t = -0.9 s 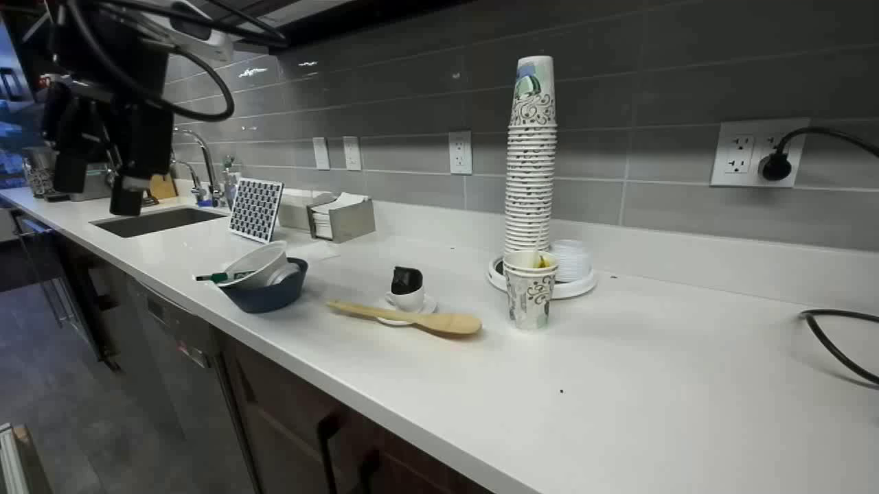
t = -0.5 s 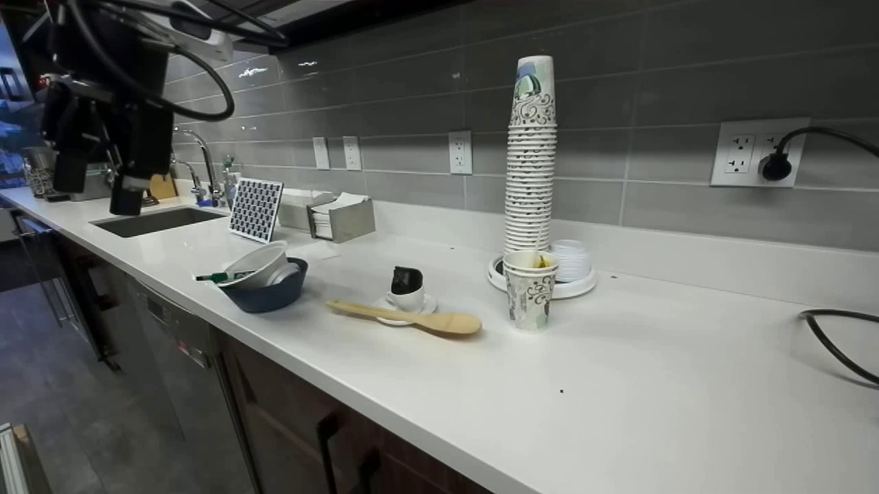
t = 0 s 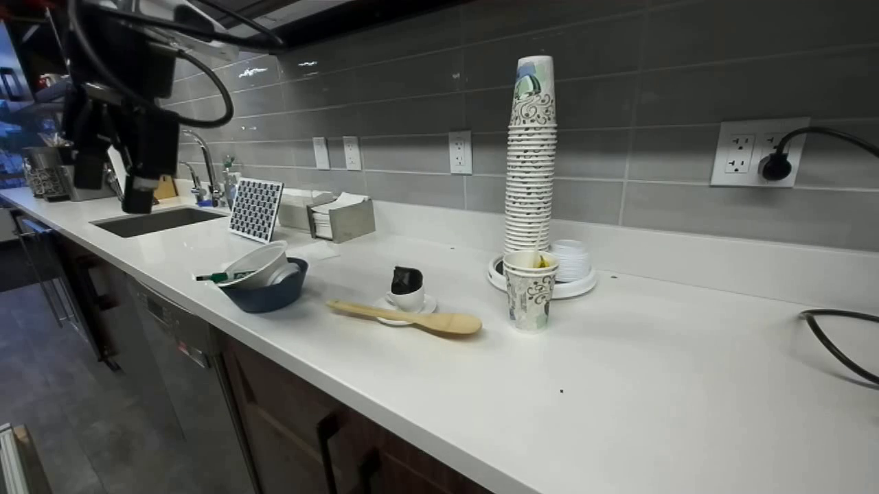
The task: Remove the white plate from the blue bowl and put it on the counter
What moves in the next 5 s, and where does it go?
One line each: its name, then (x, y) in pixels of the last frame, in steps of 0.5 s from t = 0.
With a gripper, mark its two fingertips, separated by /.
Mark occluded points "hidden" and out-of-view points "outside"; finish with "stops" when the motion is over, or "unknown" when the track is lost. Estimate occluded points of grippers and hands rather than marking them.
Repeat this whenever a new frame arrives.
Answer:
white plate: (254, 266) (254, 266) (254, 266) (254, 266) (254, 266) (254, 268) (255, 270) (259, 267) (266, 246) (262, 219) (270, 204)
green marker: (224, 276) (224, 276) (224, 276) (224, 276) (224, 276) (224, 276) (223, 274) (229, 257) (240, 227) (238, 198) (249, 188)
gripper: (134, 211)/(91, 189) (217, 207)/(198, 189) (225, 259)/(213, 239) (233, 260)/(224, 232) (260, 268)/(245, 243) (267, 282)/(252, 266) (271, 277)/(267, 273) (273, 274)/(271, 272) (270, 250)/(269, 247) (266, 215)/(265, 212) (265, 214)/(264, 210)

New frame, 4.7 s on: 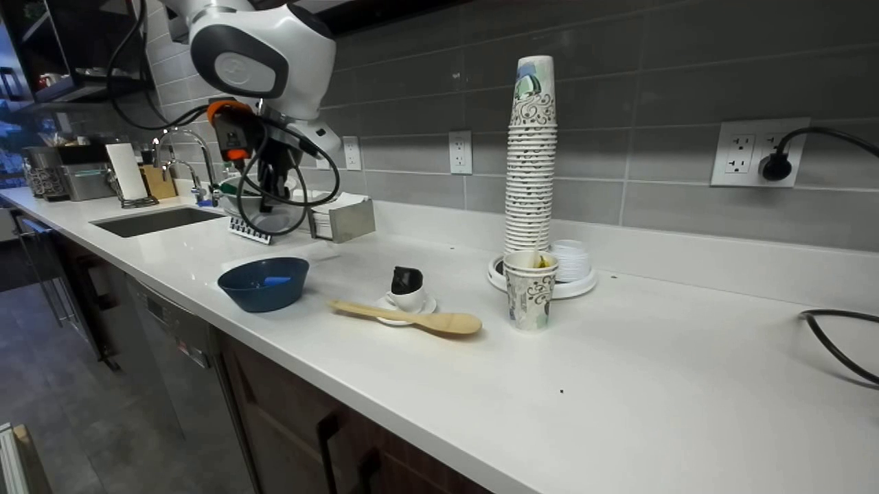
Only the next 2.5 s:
white plate: (260, 211) (275, 200) (290, 188) (299, 201) (309, 214) (317, 226)
green marker: (236, 189) (255, 187) (273, 185) (286, 205) (300, 225) (312, 243)
gripper: (265, 213)/(264, 210) (265, 214)/(264, 210) (293, 205)/(293, 202) (313, 215)/(313, 212) (321, 235)/(321, 232) (338, 233)/(338, 219)

